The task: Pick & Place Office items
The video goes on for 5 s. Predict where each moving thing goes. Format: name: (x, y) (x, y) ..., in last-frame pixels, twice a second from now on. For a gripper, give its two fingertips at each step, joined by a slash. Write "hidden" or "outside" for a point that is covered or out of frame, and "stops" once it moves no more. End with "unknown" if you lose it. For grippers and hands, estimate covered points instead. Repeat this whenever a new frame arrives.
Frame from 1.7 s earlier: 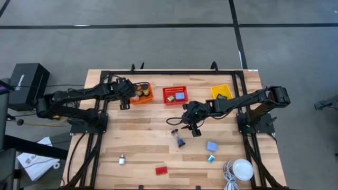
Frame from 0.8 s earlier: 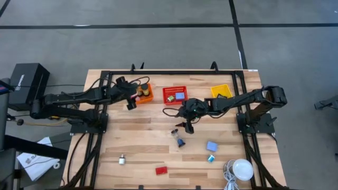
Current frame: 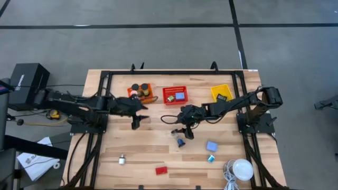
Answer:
small white bottle: (122, 160) (122, 160) (122, 160) (122, 160) hidden hidden hidden hidden (165, 98) stops
robot's left gripper: (148, 109)/(149, 116) (145, 136)/(146, 141) (123, 157)/(129, 159) (116, 162)/(122, 164) (118, 160)/(123, 162) (128, 155)/(132, 157) (152, 115)/(155, 118) (164, 99)/(166, 102) (168, 96)/(170, 100) (168, 92)/(170, 96) (167, 92)/(170, 97)
robot's right gripper: (176, 132)/(175, 124) (176, 132)/(175, 124) (176, 132)/(175, 123) (176, 131)/(176, 123) (177, 132)/(176, 123) (186, 126)/(186, 118) (188, 124)/(189, 117) (200, 127)/(200, 120) (199, 134)/(199, 126) (200, 136)/(199, 128) (195, 135)/(195, 127)

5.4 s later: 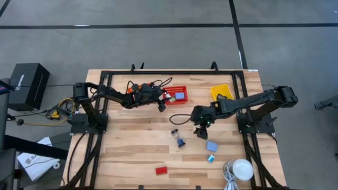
small red box: (161, 170) (161, 170) (161, 170) (161, 170) (161, 170) (161, 170) (161, 170) (161, 170) (161, 169) (161, 165) (165, 151)
robot's left gripper: (167, 92)/(170, 98) (167, 92)/(170, 98) (171, 97)/(173, 103) (169, 141)/(167, 149) (161, 162)/(160, 170) (163, 167)/(162, 175) (161, 167)/(161, 175) (162, 166)/(162, 174) (159, 167)/(159, 175) (158, 165)/(158, 171) (167, 142)/(168, 148)
robot's right gripper: (194, 133)/(195, 126) (201, 141)/(200, 133) (195, 150)/(191, 141) (196, 150)/(192, 141) (195, 149)/(191, 140) (189, 143)/(186, 134) (187, 141)/(184, 133) (187, 141)/(184, 133) (186, 141)/(184, 133) (183, 135)/(181, 126) (182, 138)/(178, 130)

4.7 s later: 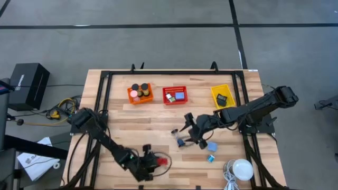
small red box: (162, 161) (168, 142) (173, 127) (174, 124) (175, 122) (175, 121) (175, 121) (176, 121) (195, 107) (210, 96) hidden
robot's left gripper: (160, 159)/(160, 165) (168, 132)/(170, 137) (171, 124)/(172, 129) (172, 121)/(173, 126) (173, 119)/(173, 125) (173, 120)/(174, 125) (173, 119)/(174, 125) (173, 119)/(174, 126) (172, 115)/(174, 123) stops
robot's right gripper: (184, 141)/(180, 132) (182, 133)/(178, 126) (179, 127)/(176, 120) (176, 126)/(173, 120) (174, 124)/(172, 117) (173, 121)/(172, 119) (173, 120)/(172, 119) (174, 121)/(173, 119) (185, 107)/(185, 106) (216, 93)/(217, 92) (223, 95)/(224, 93)

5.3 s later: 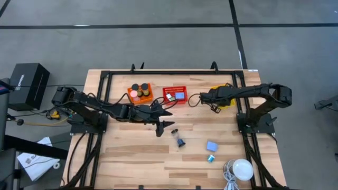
robot's left gripper: (172, 114)/(174, 122) (173, 114)/(174, 122) (173, 114)/(174, 122) (173, 117)/(174, 126) (179, 135)/(177, 143) (183, 139)/(180, 148) (178, 128)/(175, 137) (182, 139)/(177, 147) (183, 141)/(178, 148) (180, 133)/(176, 142) (161, 118)/(160, 128)
robot's right gripper: (223, 97)/(224, 96) (220, 99)/(221, 96) (216, 97)/(218, 92) (209, 111)/(209, 106) (202, 122)/(201, 116) (201, 120)/(201, 114) (201, 121)/(201, 116) (200, 122)/(200, 116) (200, 117)/(200, 112) (192, 126)/(193, 121) (183, 138)/(183, 132)

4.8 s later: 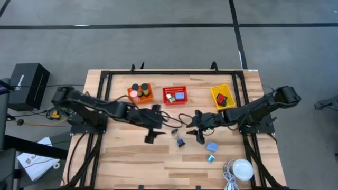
hourglass with blue sand: (178, 138) (178, 138) (178, 138) (178, 138) (181, 141) (184, 145) (187, 149) hidden hidden (193, 154) (193, 154)
robot's left gripper: (169, 122)/(167, 133) (159, 118)/(158, 128) stops
robot's right gripper: (186, 133)/(186, 127) (182, 144)/(182, 136) (176, 139)/(180, 132) (174, 135)/(178, 128) (172, 133)/(176, 127) (173, 133)/(178, 128) (187, 138)/(191, 130) (194, 153)/(198, 144) (192, 156)/(195, 147) stops

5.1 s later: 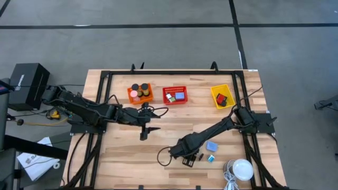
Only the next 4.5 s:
robot's left gripper: (160, 118)/(160, 128) (161, 118)/(161, 128) (161, 116)/(161, 126) (165, 111)/(166, 121) (174, 103)/(175, 113) (182, 103)/(182, 115) (184, 105)/(182, 116) stops
robot's right gripper: (193, 155)/(195, 149) (194, 150)/(195, 145) (192, 132)/(193, 127) (191, 113)/(192, 108) (189, 114)/(190, 109) (187, 112)/(188, 107) (185, 112)/(186, 108) stops

